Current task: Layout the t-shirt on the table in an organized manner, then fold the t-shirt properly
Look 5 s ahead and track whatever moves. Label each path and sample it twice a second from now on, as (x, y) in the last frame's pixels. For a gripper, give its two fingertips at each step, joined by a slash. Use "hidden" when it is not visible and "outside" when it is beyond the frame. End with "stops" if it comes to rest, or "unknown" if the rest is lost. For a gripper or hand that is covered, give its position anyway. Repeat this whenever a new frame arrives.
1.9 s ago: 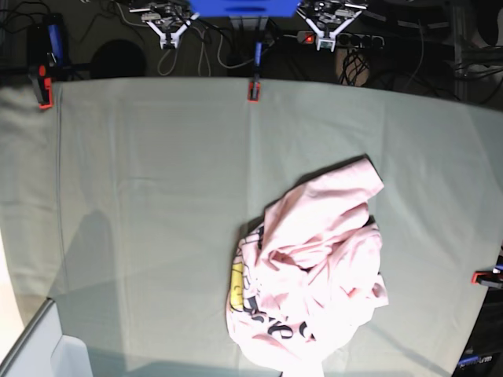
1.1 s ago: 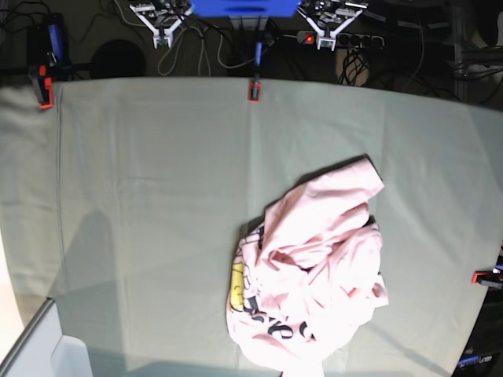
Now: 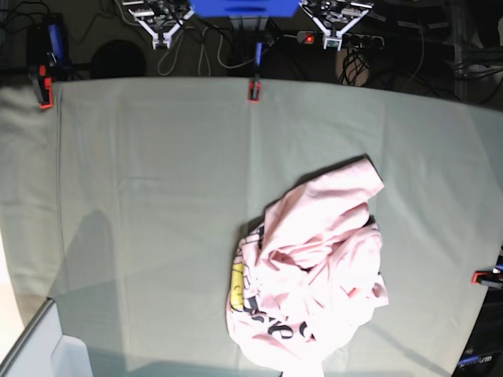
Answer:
pink t-shirt: (310, 270) (310, 270) (310, 270) (310, 270) (310, 270) (310, 270) (310, 270) (313, 271) (328, 255) (332, 249) (326, 253)
robot's left gripper: (326, 10)/(326, 10) outside (352, 16)/(352, 16) (384, 65)/(384, 65) (384, 147)/(360, 150) (381, 170)/(359, 177) (384, 175)/(362, 183) (373, 185)/(372, 185) (470, 141)/(470, 142) (455, 143)/(455, 143) (384, 145)/(382, 145)
robot's right gripper: (171, 11)/(170, 11) (167, 0)/(166, 0) (145, 1)/(144, 2) (98, 65)/(97, 65) (117, 122)/(102, 122) (117, 124)/(93, 126) (117, 124)/(93, 126) (107, 123)/(83, 125) (106, 135)/(82, 136) (108, 141)/(85, 142) (104, 139)/(81, 141)

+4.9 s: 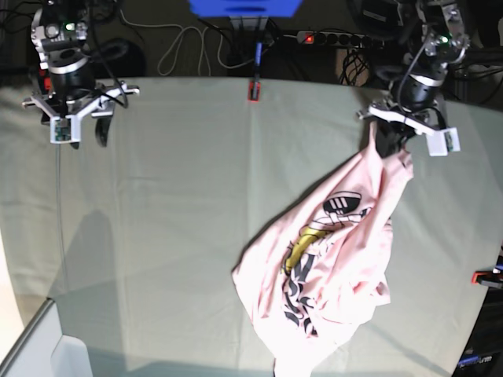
pink t-shirt: (325, 254) (327, 249) (328, 247) (328, 247) (328, 247) (328, 247) (302, 235) (276, 224) (260, 217) stops
robot's left gripper: (384, 152)/(383, 152) (443, 189)/(423, 199) (395, 288)/(377, 302) (392, 291)/(374, 304) (379, 266)/(360, 276) (377, 291)/(377, 292) outside outside (87, 274)/(67, 259) (260, 217)/(239, 213) (394, 141)/(377, 147)
robot's right gripper: (104, 139)/(80, 141) (107, 141)/(83, 143) (104, 138)/(81, 139) (105, 131)/(82, 132) (105, 144)/(82, 145) (102, 143)/(79, 144) (67, 135)/(45, 135) (46, 115)/(25, 113) (39, 110)/(19, 106) (41, 132)/(21, 128) (82, 147)/(61, 146)

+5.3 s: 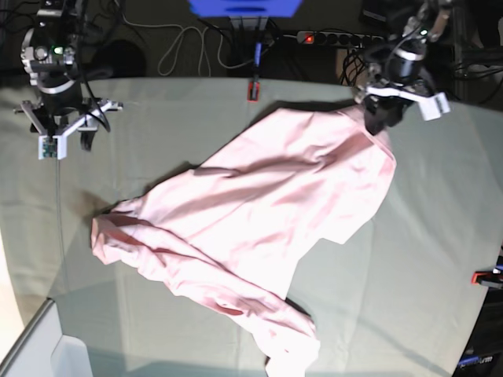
pink t-shirt: (259, 216) (261, 214) (263, 225) (264, 225) (266, 225) (266, 225) (266, 225) (267, 224) (275, 221) (282, 216) (281, 211)
robot's left gripper: (389, 123)/(373, 130) (367, 126)/(366, 127) (453, 207)/(452, 208) (443, 167)/(441, 170) (458, 145)/(446, 167) (430, 120)/(414, 142) (436, 149)/(428, 162) (426, 140)/(425, 141) (473, 148)/(472, 149) (471, 146)/(471, 147) (461, 134)/(461, 135)
robot's right gripper: (86, 144)/(64, 143) (84, 143)/(62, 142) (82, 147)/(60, 146) (126, 157)/(93, 159) (127, 164)/(94, 167) (125, 164)/(92, 166) (125, 164)/(91, 167) (125, 164)/(91, 167) (131, 186)/(100, 188) (137, 201)/(109, 201) (122, 181)/(121, 181)

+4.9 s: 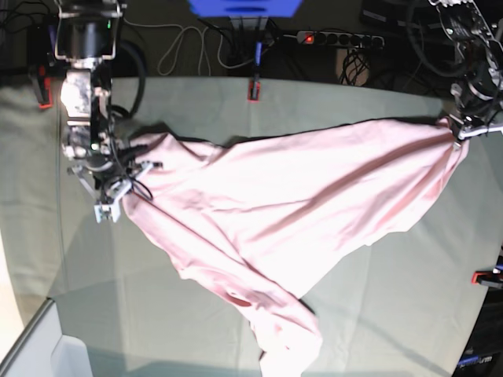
pink t-shirt: (285, 212) (273, 206) (270, 201) (272, 200) (275, 202) (272, 206) (270, 211) (267, 215) (261, 222) (294, 276) (268, 349)
robot's left gripper: (461, 135)/(460, 135) (474, 140)/(473, 141) (471, 158)/(468, 165) (466, 145)/(463, 152) (420, 90)/(417, 97) (417, 101)/(413, 108) (428, 104)/(427, 104) (485, 125)/(484, 125) (498, 157)/(497, 158) (452, 346)/(452, 347) outside
robot's right gripper: (126, 186)/(125, 186) (82, 161)/(81, 161) (88, 156)/(87, 156) (88, 175)/(86, 175) (89, 216)/(88, 216) (88, 217)/(87, 217) (83, 217)/(81, 217) (83, 198)/(82, 198) (81, 185)/(80, 185) (89, 319)/(87, 319) outside

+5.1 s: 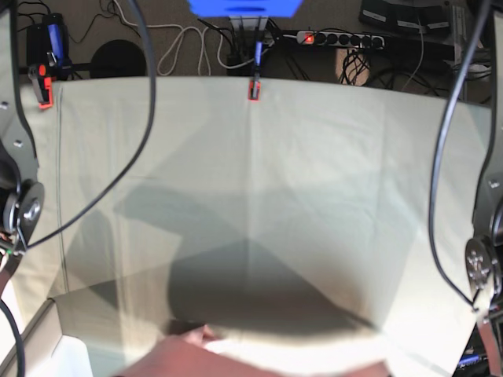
pink t-shirt: (259, 364) (204, 326) (238, 278) (245, 244) (245, 242) stops
robot's left gripper: outside (452, 371)/(451, 372) (461, 221)/(461, 221) (477, 161)/(477, 161) (467, 165)/(467, 165) (464, 138)/(453, 157) (461, 136)/(450, 156) (461, 129)/(450, 150) (461, 132)/(450, 152) (461, 132)/(450, 152) (462, 141)/(451, 162)
robot's right gripper: outside (31, 341)/(29, 341) (56, 208)/(55, 208) (69, 164)/(68, 164) (113, 197)/(104, 200) (67, 167)/(42, 172) (69, 210)/(41, 212) (55, 149)/(28, 150) (87, 138)/(62, 139) (80, 122)/(80, 122) (70, 127)/(69, 127)

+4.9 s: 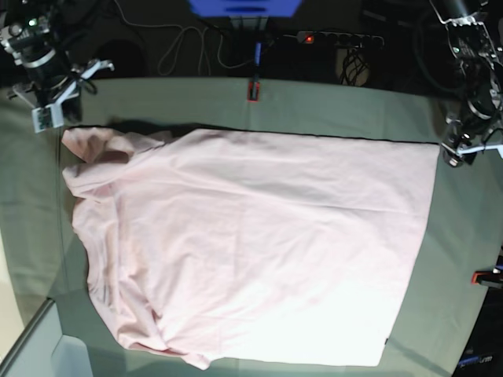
pink t-shirt: (245, 240) (245, 240) (244, 238) (242, 236) (240, 234) (239, 233) (239, 233) (239, 229) stops
robot's left gripper: (463, 141)/(451, 162) (463, 143)/(451, 164) (462, 142)/(451, 163) (462, 145)/(450, 166) (462, 156)/(451, 177) (444, 152)/(432, 172) (443, 150)/(432, 171) (443, 139)/(431, 159) (450, 149)/(436, 169) (436, 140)/(423, 158) (415, 148)/(414, 148)
robot's right gripper: (75, 116)/(75, 116) (78, 139)/(57, 140) (84, 133)/(72, 133) (77, 89)/(74, 89) (129, 46)/(127, 47) (75, 73)/(57, 78) (39, 81)/(19, 80) (18, 86)/outside (20, 85)/(2, 80) (20, 92)/(1, 87) (18, 95)/outside

